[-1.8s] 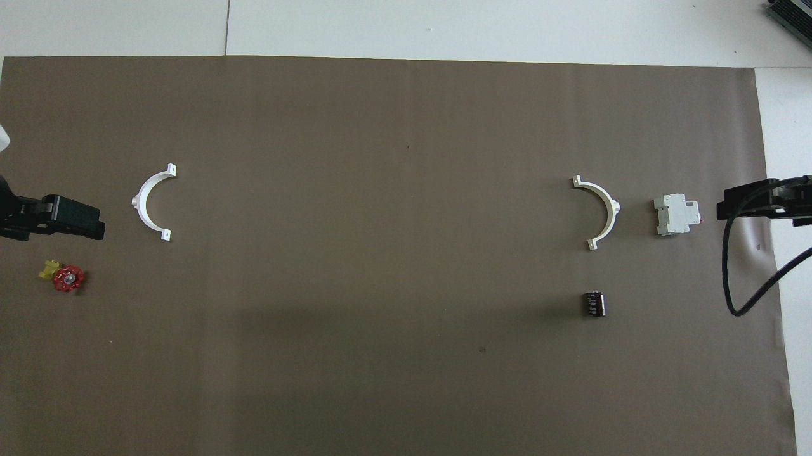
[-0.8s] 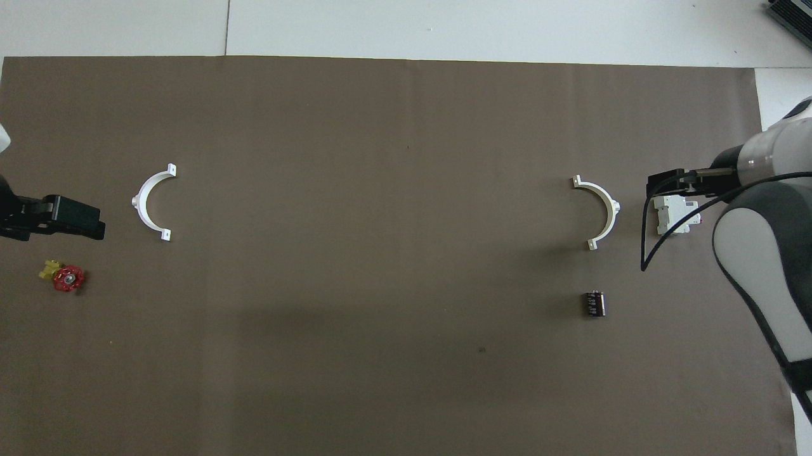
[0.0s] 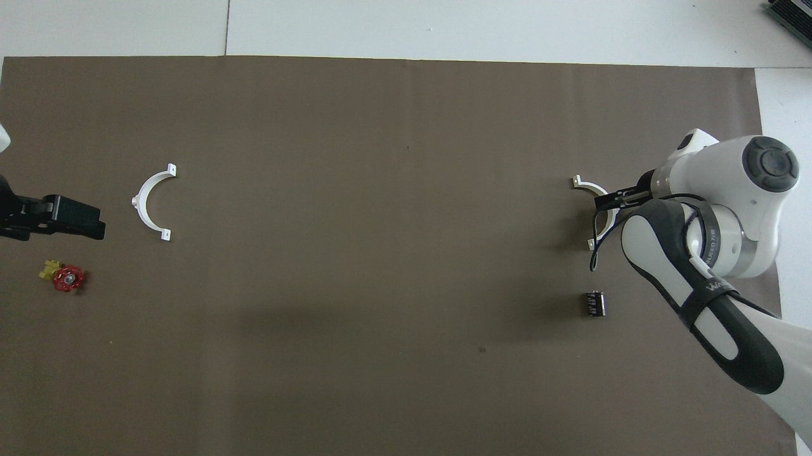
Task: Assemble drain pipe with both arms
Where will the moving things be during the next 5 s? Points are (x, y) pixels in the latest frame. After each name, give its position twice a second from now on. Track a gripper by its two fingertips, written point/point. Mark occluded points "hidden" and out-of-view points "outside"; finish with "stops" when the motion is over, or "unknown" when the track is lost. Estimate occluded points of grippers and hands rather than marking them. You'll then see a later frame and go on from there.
white half-ring pipe clamp: (598, 212) (598, 212) (596, 204) (538, 198) (450, 211) (410, 225) (402, 229) (397, 230) stops
robot's right gripper: (642, 196)/(599, 205) (626, 204)/(600, 210) (617, 198)/(608, 200) (562, 189)/(552, 188) (461, 214)/(451, 213) (427, 228)/(417, 228) (420, 230)/(410, 230) (409, 233)/(399, 233) (410, 231)/(400, 231) (418, 230)/(393, 230) (441, 209)/(393, 207)

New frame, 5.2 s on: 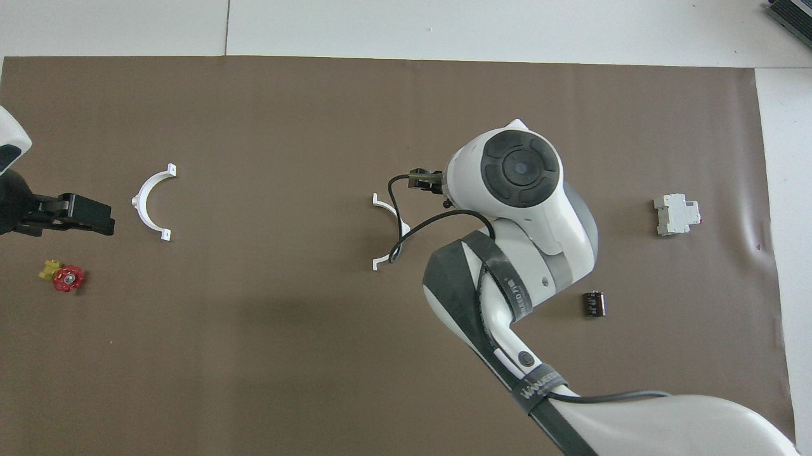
robot's left gripper: (103, 224)/(35, 226) (118, 224)/(55, 227) (127, 216)/(70, 221) (138, 202)/(86, 208) (146, 193)/(98, 199) (151, 194)/(104, 200) (155, 196)/(109, 203) (154, 197)/(111, 202) stops
robot's right gripper: (483, 189)/(432, 182) (615, 162)/(559, 152) (720, 181)/(653, 171) (761, 206)/(691, 196) (762, 204)/(692, 201) (782, 210)/(712, 205) stops

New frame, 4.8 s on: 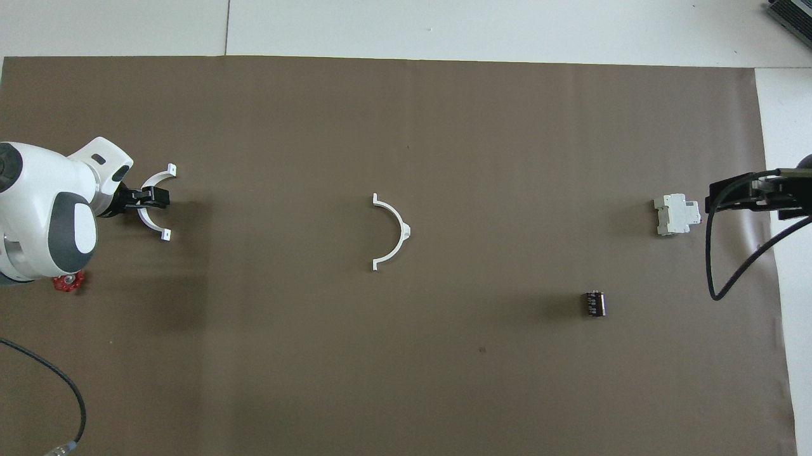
white half-ring pipe clamp: (154, 203) (154, 203) (155, 202) (174, 201) (216, 203) (270, 209) (294, 212) (323, 215) (340, 220) stops
robot's left gripper: (158, 197)/(118, 203) (156, 196)/(118, 201) (148, 198)/(130, 200) (149, 200)/(139, 201) (210, 204)/(200, 206) (260, 213)/(250, 217) (282, 211)/(272, 214) (314, 212)/(304, 213) (328, 216)/(319, 216) stops

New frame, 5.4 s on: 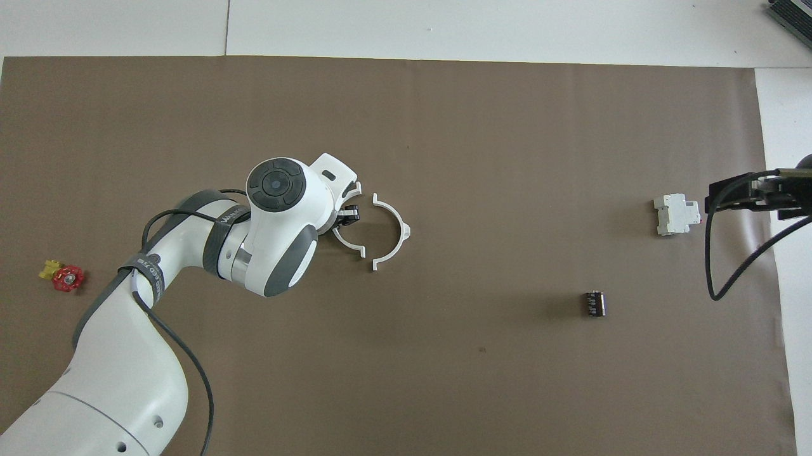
robot's left gripper: (335, 219)/(325, 221) (335, 219)/(325, 220) (335, 219)/(325, 220) (336, 218)/(327, 220) (335, 225)/(325, 226) (335, 225)/(325, 226) (339, 226)/(330, 227) (346, 229)/(336, 230) (346, 228)/(336, 229) (357, 226)/(324, 230) (355, 223)/(313, 229)

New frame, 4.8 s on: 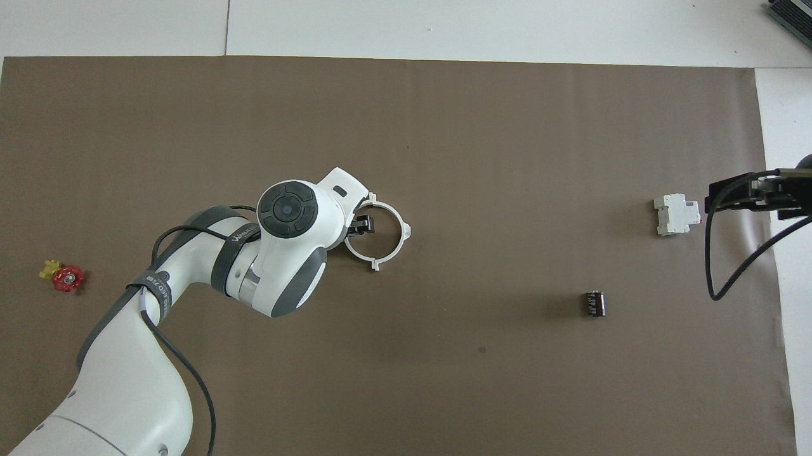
robot's left gripper: (358, 224)/(319, 230) (336, 219)/(289, 226) (264, 209)/(212, 214) (169, 203)/(113, 207) (106, 211)/(48, 213) (75, 206)/(11, 206) (67, 219)/(3, 217) (69, 224)/(4, 223) stops

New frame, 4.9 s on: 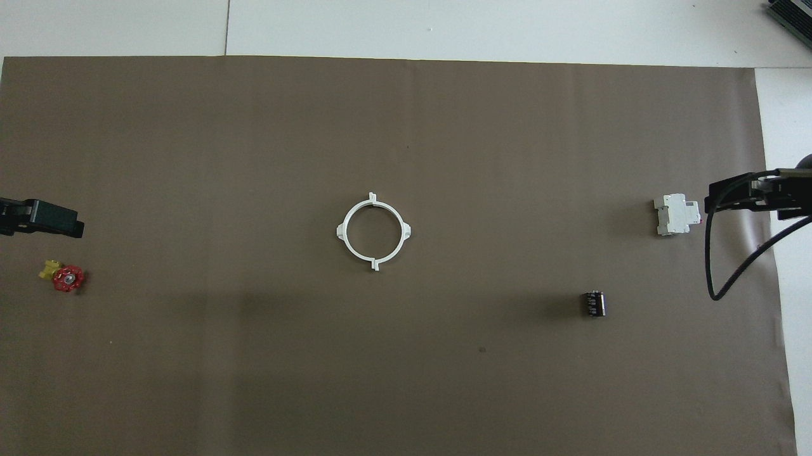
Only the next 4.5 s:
robot's left gripper: (72, 227)/(6, 226) (69, 228)/(4, 226) (60, 229)/outside (109, 221)/(43, 223) (108, 212)/(39, 213) stops

